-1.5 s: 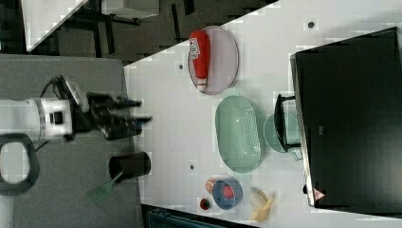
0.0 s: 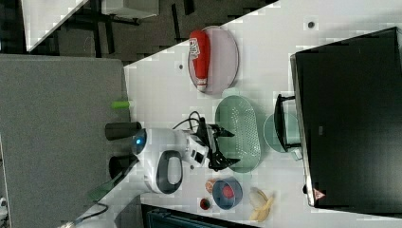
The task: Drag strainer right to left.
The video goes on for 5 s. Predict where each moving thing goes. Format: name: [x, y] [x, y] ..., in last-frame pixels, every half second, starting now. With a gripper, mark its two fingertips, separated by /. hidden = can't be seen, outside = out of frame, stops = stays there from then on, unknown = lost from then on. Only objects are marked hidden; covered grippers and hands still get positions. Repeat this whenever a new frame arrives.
green strainer: [238, 134] [236, 134] [234, 134] [225, 134] [215, 135] [201, 137] [189, 140] [179, 141] [170, 142] [163, 143] [162, 143]
robot gripper: [235, 135]/[241, 160] [234, 128]/[240, 153] [233, 122]/[238, 147] [222, 123]/[226, 147] [210, 124]/[214, 147] [199, 126]/[201, 148] [188, 128]/[189, 149] [179, 128]/[180, 149] [171, 129]/[172, 150] [163, 130]/[164, 150] [147, 128]/[152, 147]

